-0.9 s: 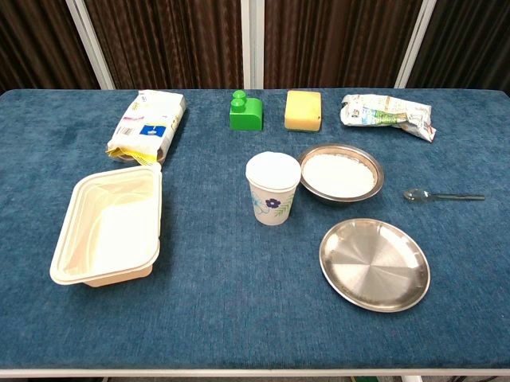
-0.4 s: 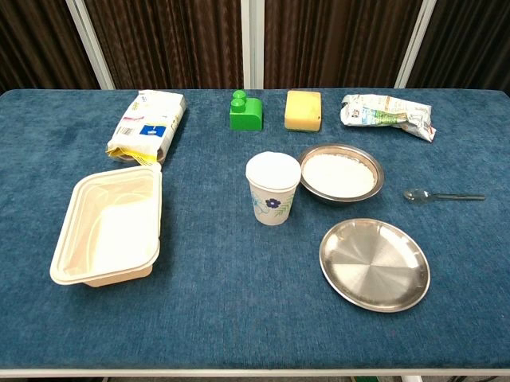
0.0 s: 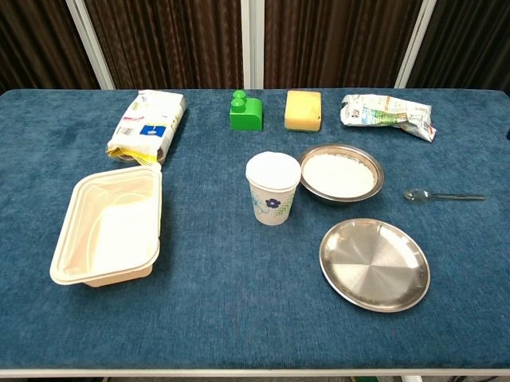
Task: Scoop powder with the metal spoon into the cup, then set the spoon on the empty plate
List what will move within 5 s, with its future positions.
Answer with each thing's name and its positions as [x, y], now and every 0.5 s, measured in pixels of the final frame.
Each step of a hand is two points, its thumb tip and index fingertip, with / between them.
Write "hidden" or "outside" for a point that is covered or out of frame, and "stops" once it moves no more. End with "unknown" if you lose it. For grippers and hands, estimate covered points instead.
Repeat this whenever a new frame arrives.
spoon: [443, 196] [443, 196] [443, 196] [443, 196] [443, 196] [441, 197] [455, 175] [416, 159] [369, 163] [350, 166] [361, 153]
five-fingered robot hand: outside [472, 202]/[453, 179] [462, 206]/[450, 189] [459, 205]/[449, 192] [456, 203]/[449, 193] [453, 204]/[448, 196] [470, 178]/[461, 170] [434, 158]/[423, 152] [387, 157]/[379, 153] [367, 160]/[359, 156] [382, 148]/[373, 143]

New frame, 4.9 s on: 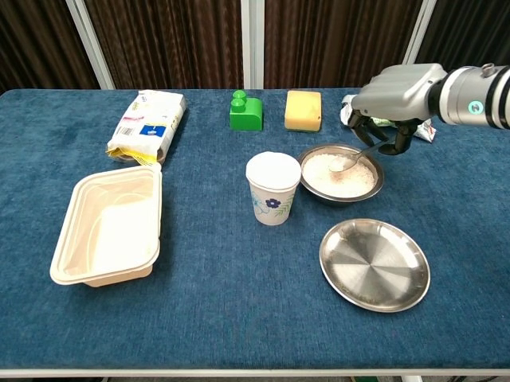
spoon: [358, 156] [372, 143] [339, 142] [309, 145] [290, 145] [284, 132] [292, 132] [294, 142] [288, 138] [336, 134] [380, 193]
five-fingered robot hand: [380, 150]/[371, 145] [390, 142]/[382, 135] [358, 139]/[347, 133] [328, 135]/[317, 131] [310, 129]/[299, 127] [302, 120]/[290, 117] [313, 115]/[301, 112] [314, 127]/[302, 123] [308, 127]/[296, 122] [354, 132]/[344, 123] [397, 196]/[388, 185]

